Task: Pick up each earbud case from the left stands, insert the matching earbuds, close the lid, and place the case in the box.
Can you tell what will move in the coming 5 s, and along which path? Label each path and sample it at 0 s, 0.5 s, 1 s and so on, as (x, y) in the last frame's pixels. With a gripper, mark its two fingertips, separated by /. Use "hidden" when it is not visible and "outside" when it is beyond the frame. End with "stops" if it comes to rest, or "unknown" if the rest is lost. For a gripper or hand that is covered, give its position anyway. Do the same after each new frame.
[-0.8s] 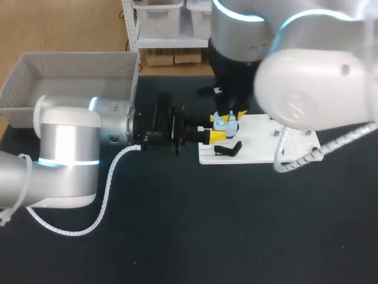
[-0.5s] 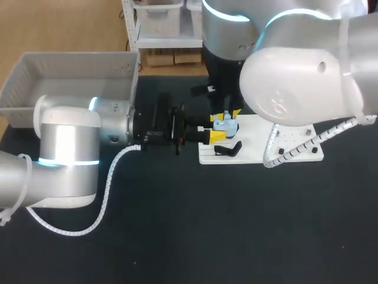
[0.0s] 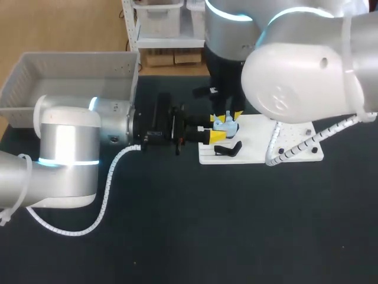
light blue earbud: (229, 117) (228, 117) (225, 117) (223, 117) (221, 118) (221, 118) (220, 119) (223, 119) (219, 119) stops
robot's right gripper: (225, 120)/(232, 118) (225, 118)/(232, 116) (222, 119)/(230, 117) (219, 118)/(226, 116) (218, 120)/(225, 119) (217, 122)/(224, 120) (217, 122)/(224, 120) (219, 120)/(226, 119) (215, 120)/(221, 117) (215, 122)/(221, 118) (209, 124)/(228, 115)

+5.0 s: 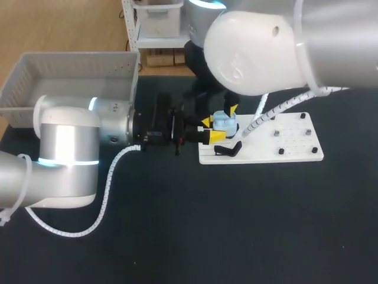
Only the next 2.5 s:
light blue earbud case: (224, 124) (224, 124) (224, 124) (224, 125) (200, 114) (165, 96)
robot's left gripper: (225, 125)/(225, 133) (225, 125)/(225, 133) (225, 125)/(225, 133) (225, 125)/(225, 133) (212, 117)/(213, 124) (122, 78)/(126, 85)
robot's right gripper: (209, 124)/(228, 115) (220, 96)/(259, 90) (228, 102)/(266, 99) (229, 116)/(266, 113) (232, 97)/(274, 92) (239, 103)/(281, 99)

